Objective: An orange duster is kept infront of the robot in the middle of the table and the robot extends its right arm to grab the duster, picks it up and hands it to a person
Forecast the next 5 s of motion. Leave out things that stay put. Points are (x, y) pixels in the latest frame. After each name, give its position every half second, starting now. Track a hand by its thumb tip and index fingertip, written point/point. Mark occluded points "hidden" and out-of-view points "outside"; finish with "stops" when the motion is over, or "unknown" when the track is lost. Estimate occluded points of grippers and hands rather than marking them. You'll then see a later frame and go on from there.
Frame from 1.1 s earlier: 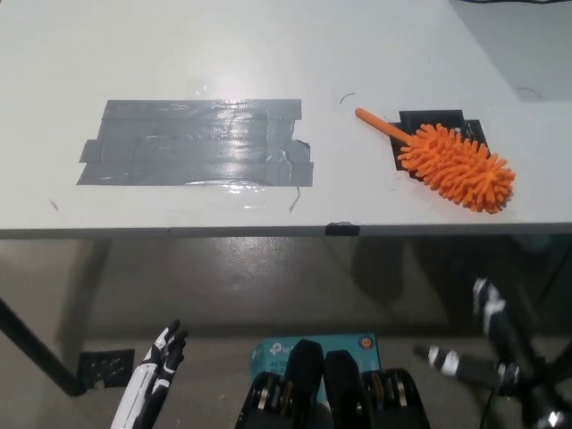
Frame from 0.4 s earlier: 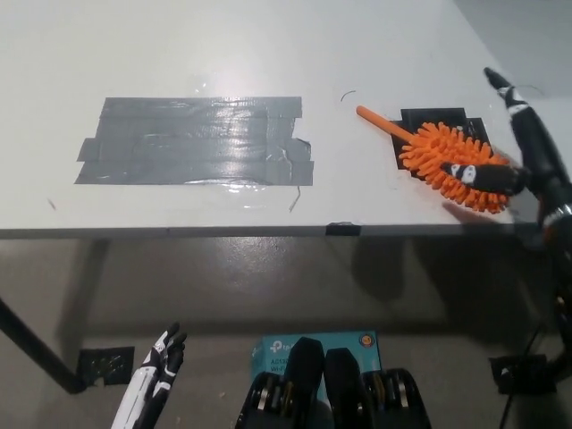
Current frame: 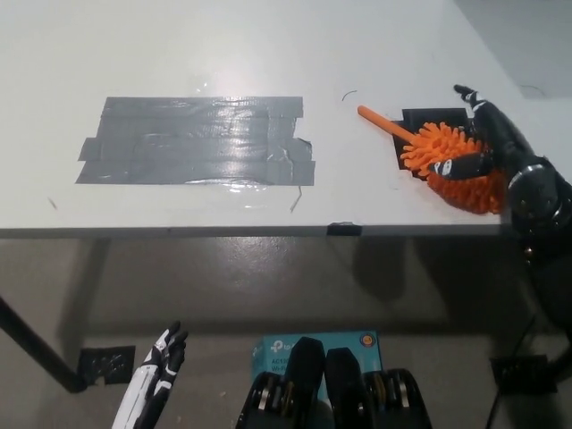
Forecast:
orange duster: (448, 164) (444, 162) (445, 161) (461, 149) (473, 142) (462, 151) (401, 146) (354, 144) (355, 142) (358, 124) (344, 79)
left robot hand: (183, 342)/(177, 322) (184, 339)/(179, 317) (184, 336)/(179, 314) (184, 329)/(180, 303) (183, 323)/(181, 293) (185, 324)/(181, 298) (184, 320)/(182, 293) (185, 308)/(183, 281) (185, 307)/(183, 279) (186, 304)/(183, 274) (185, 300)/(183, 270)
right robot hand: (429, 167)/(455, 87) (419, 194)/(454, 124) (435, 181)/(454, 121) (450, 167)/(459, 114) (456, 155)/(490, 118) (444, 145)/(459, 129) (387, 130)/(387, 120) (341, 126)/(330, 113) (342, 124)/(331, 112) (352, 115)/(338, 106) (371, 105)/(351, 96)
human hand: outside outside outside outside outside outside outside outside (361, 90)/(324, 105) (357, 76)/(337, 80) (346, 28)/(326, 33)

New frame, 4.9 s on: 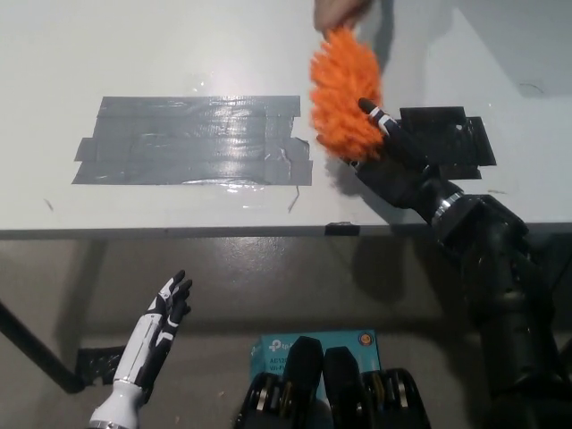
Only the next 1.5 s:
right robot hand: (360, 101)/(343, 101) (416, 123)/(381, 77) (459, 261)/(444, 174) (435, 332)/(452, 249)

